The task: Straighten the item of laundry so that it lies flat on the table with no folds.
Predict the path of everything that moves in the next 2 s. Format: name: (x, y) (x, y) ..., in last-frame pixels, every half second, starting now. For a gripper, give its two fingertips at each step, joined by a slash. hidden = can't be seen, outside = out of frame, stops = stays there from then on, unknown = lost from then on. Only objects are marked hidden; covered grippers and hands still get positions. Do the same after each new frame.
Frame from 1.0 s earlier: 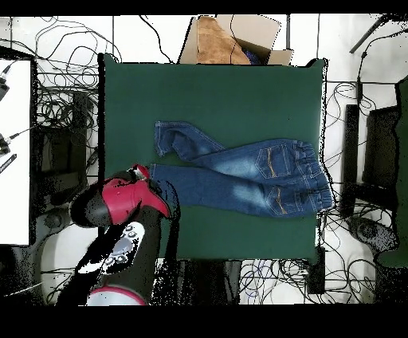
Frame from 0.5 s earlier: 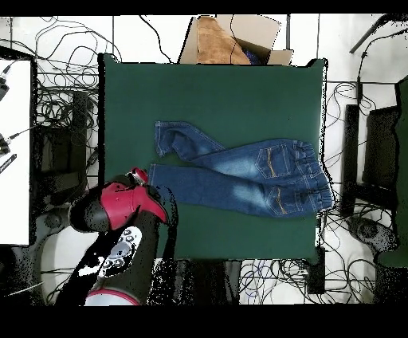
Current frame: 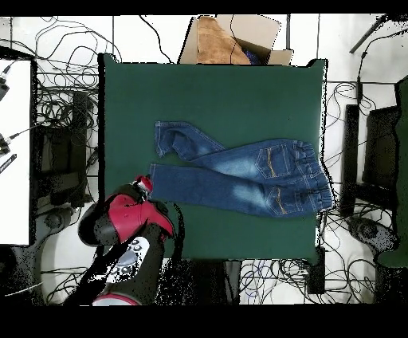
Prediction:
gripper: (147, 178)/(147, 178) (160, 177)/(160, 177) (166, 170)/(166, 170) (167, 166)/(167, 166) (173, 162)/(173, 162)

